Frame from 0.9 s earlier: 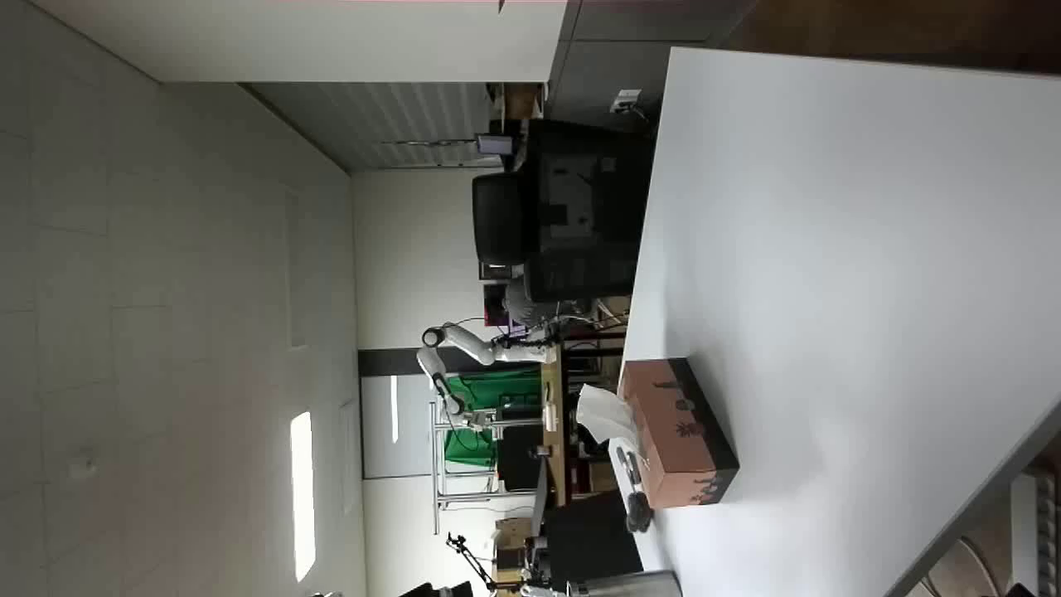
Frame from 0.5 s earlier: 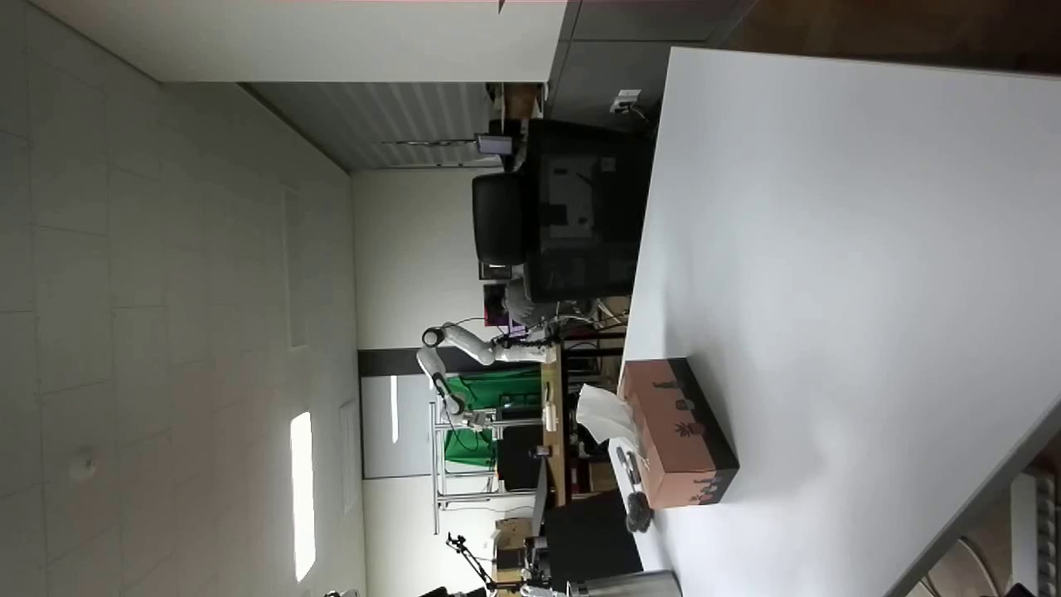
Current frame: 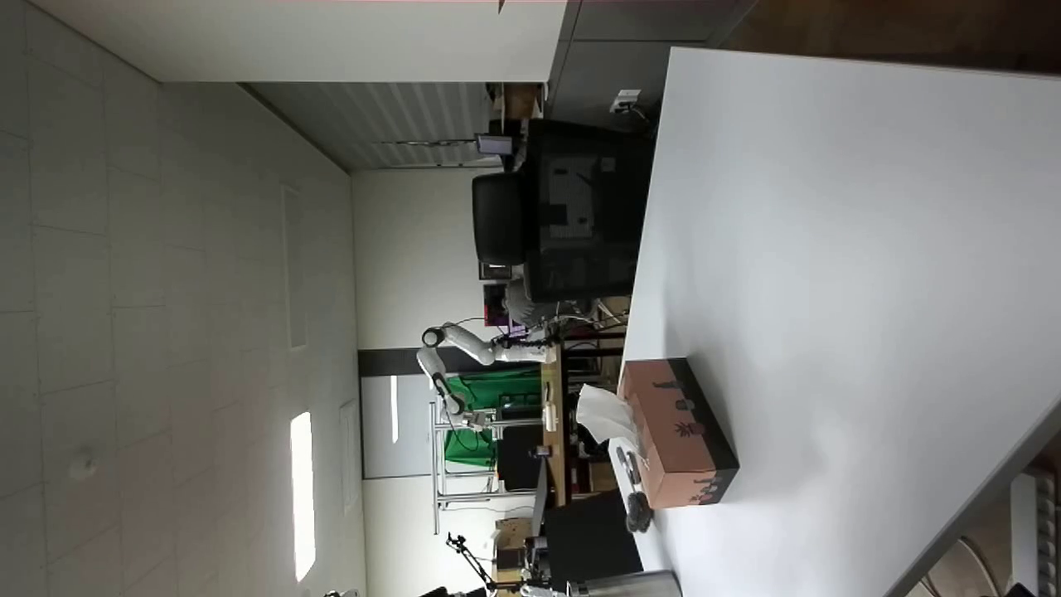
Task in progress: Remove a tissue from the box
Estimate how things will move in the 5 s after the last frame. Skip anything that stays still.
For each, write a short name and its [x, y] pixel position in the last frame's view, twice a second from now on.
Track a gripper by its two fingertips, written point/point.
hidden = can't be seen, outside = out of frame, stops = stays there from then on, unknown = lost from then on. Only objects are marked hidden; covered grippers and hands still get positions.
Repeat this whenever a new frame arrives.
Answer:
white tissue: [612, 420] [612, 420] [612, 420] [612, 420] [612, 420] [612, 420] [610, 420] [607, 421] [587, 415] [552, 377] [589, 341]
black robot gripper: outside [481, 585]/[494, 595] [487, 562]/[500, 593] [503, 511]/[514, 554] [548, 441]/[550, 483] [593, 407]/[588, 446] [600, 406]/[593, 431] [597, 412]/[591, 421] [568, 404]/[564, 406] [528, 355]/[525, 359] [561, 335]/[556, 340]

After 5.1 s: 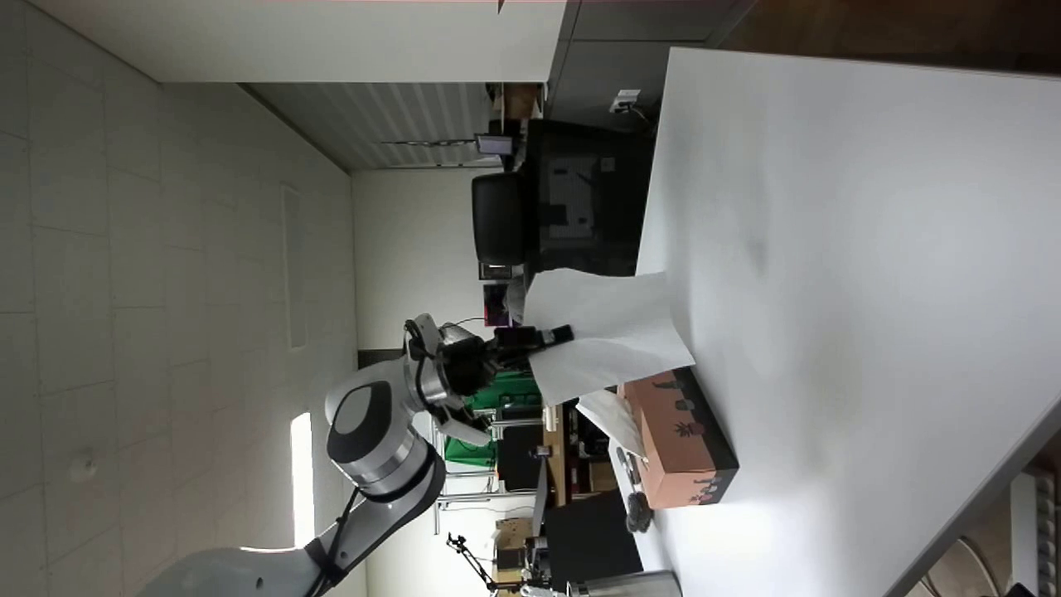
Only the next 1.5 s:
white tissue: [603, 332] [689, 355] [722, 348] [739, 338]
black robot gripper: [574, 332]/[569, 337] [656, 355]/[651, 357] [710, 330]/[704, 334] [748, 312]/[741, 315]

